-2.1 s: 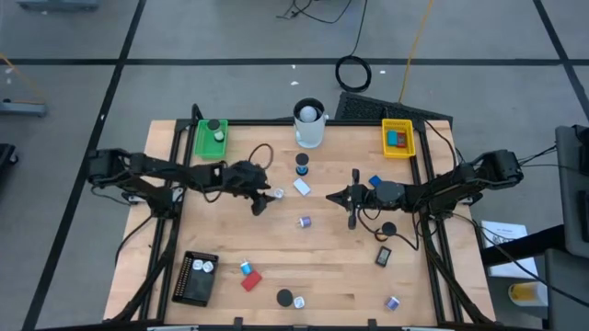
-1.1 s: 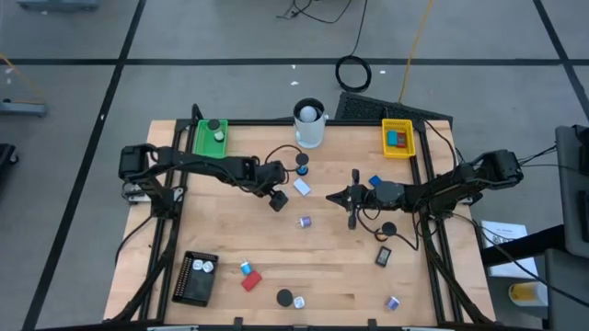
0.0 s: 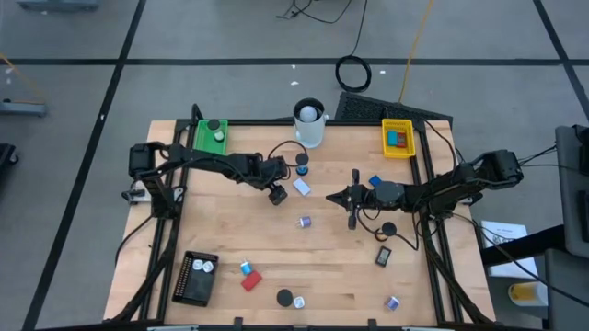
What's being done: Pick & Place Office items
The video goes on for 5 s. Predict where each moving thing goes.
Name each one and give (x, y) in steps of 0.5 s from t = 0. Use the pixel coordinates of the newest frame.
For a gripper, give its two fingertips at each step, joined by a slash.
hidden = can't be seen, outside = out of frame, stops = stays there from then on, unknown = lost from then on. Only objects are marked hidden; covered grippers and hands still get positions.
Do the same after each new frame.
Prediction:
robot's left gripper: (270, 177)/(281, 190) (273, 177)/(279, 191) (278, 180)/(281, 191) (279, 184)/(281, 194) (275, 184)/(276, 191) (247, 229)/(247, 238) (215, 270)/(214, 280) (199, 275)/(198, 284) (194, 275)/(193, 284) (195, 271)/(195, 284) (192, 277)/(190, 291)

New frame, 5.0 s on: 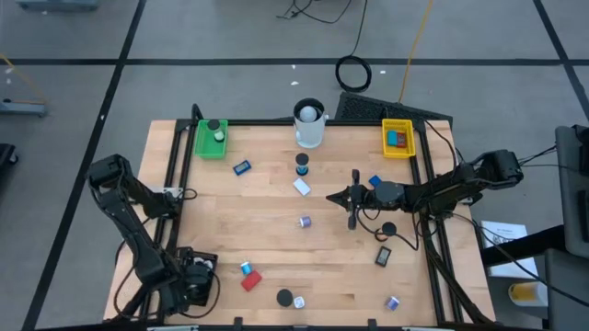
robot's left gripper: (192, 277)/(190, 291) (232, 253)/(232, 256) (261, 200)/(261, 200) (258, 185)/(259, 186) (263, 185)/(263, 186) stops
robot's right gripper: (326, 197)/(326, 197) (326, 197)/(326, 197) (326, 197)/(326, 197) (326, 197)/(326, 197) (327, 191)/(327, 191) (324, 204)/(324, 204) (330, 220)/(330, 216) (323, 234)/(324, 227) (319, 223)/(323, 208) (306, 191)/(316, 177) (296, 190)/(307, 177)

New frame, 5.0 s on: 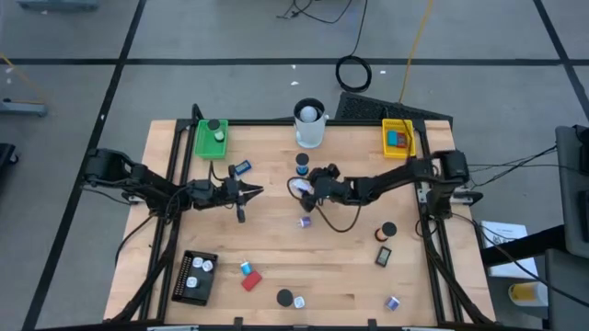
white eraser: (302, 187) (305, 186) (308, 186) (311, 186) (312, 185) (312, 185) (312, 185) (311, 187) (311, 187) hidden (316, 185)
robot's right gripper: (296, 190)/(307, 177) (297, 188)/(306, 178) (300, 191)/(305, 184) (315, 184)/(320, 178) (332, 178)/(336, 173) (313, 189)/(322, 177) (308, 190)/(317, 178) (311, 187)/(319, 177) (310, 189)/(318, 176) (312, 189)/(316, 181) (322, 184)/(326, 177)

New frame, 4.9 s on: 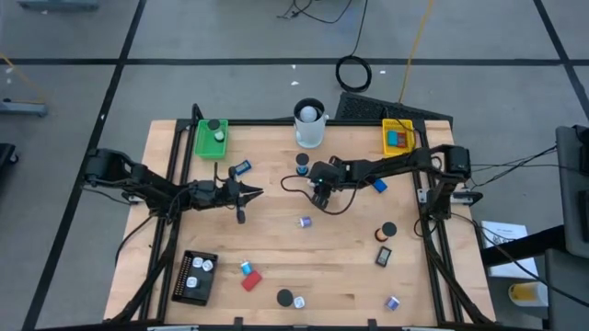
white eraser: (316, 185) hidden hidden hidden hidden hidden hidden (390, 136) stops
robot's left gripper: (263, 189)/(264, 192) (263, 190)/(264, 192) (263, 189)/(264, 192) (263, 190)/(264, 192) (263, 190)/(264, 192) (263, 190)/(264, 192) (263, 190)/(264, 192) (263, 190)/(264, 192) (264, 190)/(265, 192) (276, 193)/(276, 195) (281, 199)/(281, 201)
robot's right gripper: (316, 186)/(320, 179) (371, 154)/(380, 148) (388, 135)/(396, 134) (388, 131)/(396, 130) (388, 134)/(396, 134) (386, 134)/(394, 134) (385, 134)/(395, 133) (387, 127)/(399, 127) (368, 136)/(369, 135) (345, 155)/(346, 155) (341, 168)/(341, 168)

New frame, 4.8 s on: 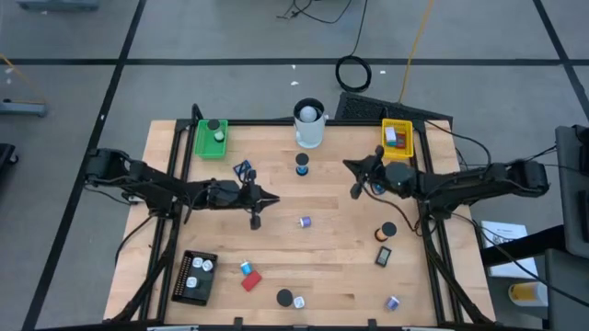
purple thread spool: (305, 222) (305, 222) (305, 222) hidden hidden hidden hidden hidden hidden hidden (262, 219)
robot's left gripper: (280, 197)/(281, 200) (285, 206)/(285, 209) (303, 210)/(305, 223) (307, 211)/(310, 229) (301, 221)/(301, 228) (257, 210)/(256, 218) (250, 214)/(250, 222) (258, 208)/(257, 222) (262, 211)/(261, 224) (259, 217)/(259, 221) (263, 216)/(263, 225)

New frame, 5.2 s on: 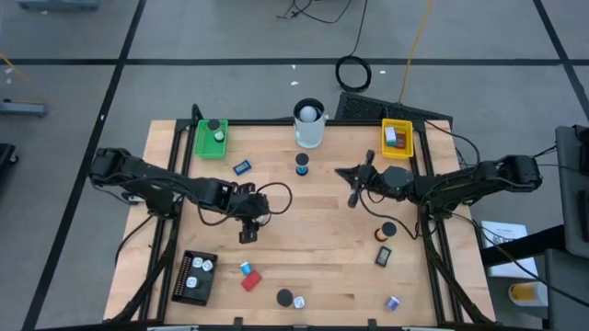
robot's left gripper: (264, 211)/(264, 225) (261, 205)/(265, 221) (260, 213)/(262, 225) (258, 217)/(259, 225) (225, 253)/(225, 262) (204, 270)/(204, 280) (202, 279)/(202, 289) (205, 277)/(204, 287) (207, 273)/(207, 284) (207, 273)/(207, 284) (206, 274)/(205, 290)

